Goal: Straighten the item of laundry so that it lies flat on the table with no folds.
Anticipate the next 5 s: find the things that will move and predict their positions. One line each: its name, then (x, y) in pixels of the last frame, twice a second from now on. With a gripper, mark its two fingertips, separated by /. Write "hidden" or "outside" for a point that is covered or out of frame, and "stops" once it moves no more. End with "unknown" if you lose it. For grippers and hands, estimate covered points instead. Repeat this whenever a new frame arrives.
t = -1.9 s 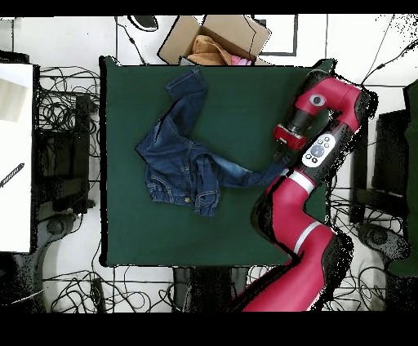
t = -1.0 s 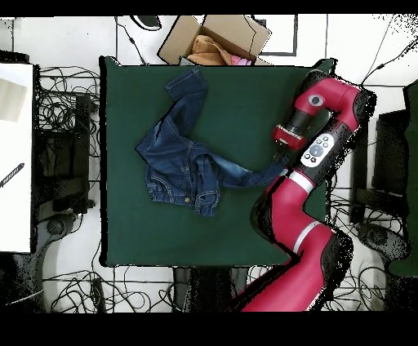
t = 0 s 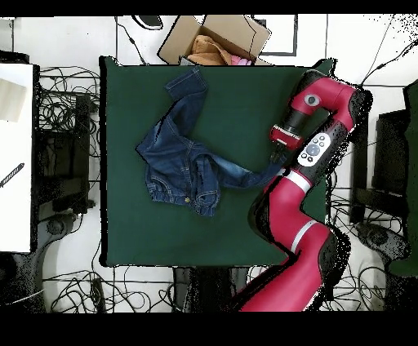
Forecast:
gripper: (272, 163)/(272, 163) (272, 162)/(272, 162) (273, 161)/(273, 161) (273, 161)/(273, 161) (273, 161)/(273, 161) (273, 158)/(273, 158) (273, 154)/(273, 154) (273, 153)/(273, 153) (273, 153)/(273, 153) stops

